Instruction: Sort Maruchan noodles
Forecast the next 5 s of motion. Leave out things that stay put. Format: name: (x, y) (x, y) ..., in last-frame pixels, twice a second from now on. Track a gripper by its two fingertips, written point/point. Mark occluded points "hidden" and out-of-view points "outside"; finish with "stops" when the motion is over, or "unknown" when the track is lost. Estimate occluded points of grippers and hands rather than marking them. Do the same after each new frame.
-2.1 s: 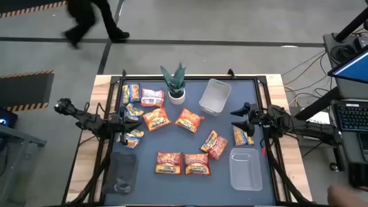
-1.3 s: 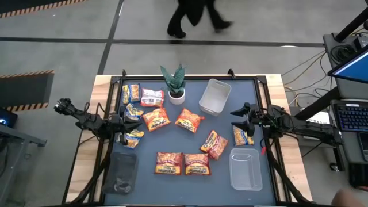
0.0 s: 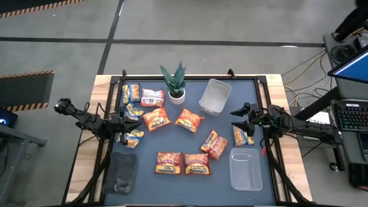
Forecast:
robot's left gripper: (142, 123)/(142, 123) (142, 123)/(142, 123) (142, 123)/(142, 123) (142, 123)/(142, 123) (142, 123)/(142, 123) (134, 113)/(134, 113) (129, 116)/(129, 116) (136, 113)/(136, 113) (156, 115)/(156, 115) (166, 123)/(167, 126) (165, 119)/(166, 127)
robot's right gripper: (229, 124)/(229, 115) (229, 124)/(229, 115) (229, 124)/(229, 115) (229, 124)/(229, 112) (229, 115)/(231, 106) (232, 107)/(234, 97) (230, 102)/(232, 90) (225, 101)/(228, 89) stops

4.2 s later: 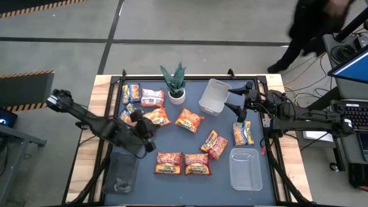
orange Maruchan noodle packet: (156, 119) (156, 119) (156, 119) (156, 118) (156, 118) (155, 118) (158, 120) (160, 121) (161, 129) (136, 146) (119, 156)
robot's left gripper: (161, 125)/(161, 125) (165, 120)/(167, 126) (165, 120)/(166, 127) (165, 120)/(166, 126) (163, 119)/(165, 125) (162, 122)/(163, 122) (167, 122)/(167, 123) (169, 124)/(169, 124) (171, 128)/(171, 128) (141, 154)/(141, 154) (123, 158)/(123, 158)

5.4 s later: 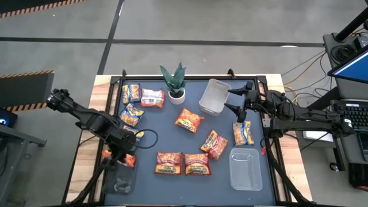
robot's left gripper: (124, 162)/(124, 162) (125, 166)/(125, 166) (124, 165)/(124, 165) (123, 166)/(123, 166) (126, 167)/(126, 168) (126, 167)/(126, 167) (127, 165)/(127, 166) (126, 164)/(126, 166) (124, 161)/(123, 165) (127, 151)/(127, 154) (126, 147)/(126, 149)

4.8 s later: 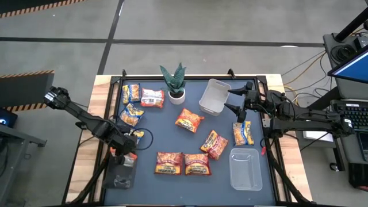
robot's left gripper: (128, 150)/(127, 153) (128, 148)/(127, 151) (122, 174)/(122, 174) (125, 171)/(125, 171) (126, 163)/(126, 163) (126, 168)/(126, 168) (133, 164)/(133, 164) (165, 133)/(165, 133) (175, 130)/(175, 130) (179, 125)/(179, 125) (177, 122)/(177, 122)
robot's right gripper: (224, 104)/(227, 91) (224, 104)/(227, 91) (224, 104)/(227, 91) (224, 103)/(227, 91) (224, 103)/(227, 91) (224, 103)/(227, 92) (224, 103)/(227, 91) (224, 103)/(227, 92) (224, 105)/(227, 94) (224, 101)/(226, 92) (215, 100)/(218, 94)

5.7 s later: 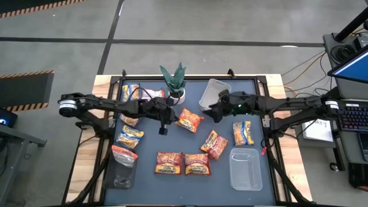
dark red Maruchan noodle packet: (214, 144) (214, 144) (214, 144) (209, 142) (204, 139) (202, 138) stops
robot's left gripper: (179, 121)/(179, 121) (182, 123)/(182, 123) (183, 123)/(183, 123) (183, 123)/(183, 123) (184, 122)/(184, 122) (184, 125)/(184, 125) (188, 134)/(188, 134) (196, 141)/(196, 141) stops
robot's right gripper: (203, 113)/(208, 108) (208, 131)/(217, 126) (211, 142)/(220, 135) (210, 145)/(218, 139) (213, 146)/(213, 146) (205, 131)/(205, 131) (215, 132)/(215, 132) (215, 135)/(215, 135) (213, 138)/(217, 133) (212, 139)/(218, 133) (210, 137)/(217, 131)

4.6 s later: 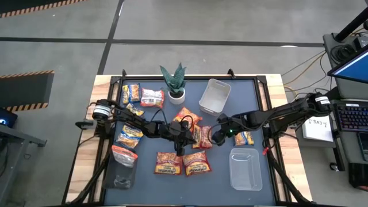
dark red Maruchan noodle packet: (202, 137) (202, 137) (203, 137) (202, 137) (202, 136) (202, 136) (202, 136) (202, 136) (204, 132) (208, 127) hidden
robot's left gripper: (196, 143)/(196, 143) (196, 141)/(196, 141) (196, 142)/(196, 142) (195, 142)/(195, 142) (195, 142)/(195, 142) (195, 142)/(195, 142) (195, 142)/(195, 142) (195, 141)/(195, 141) (192, 135)/(192, 135) (181, 120)/(181, 120) (180, 119)/(180, 119)
robot's right gripper: (212, 138)/(218, 132) (210, 137)/(217, 131) (210, 136)/(217, 131) (208, 134)/(214, 130) (202, 138)/(208, 133) (199, 139)/(204, 134) (200, 138)/(203, 135) (200, 138)/(203, 135) (204, 133)/(206, 130) (211, 131)/(213, 126) (233, 150)/(232, 144)

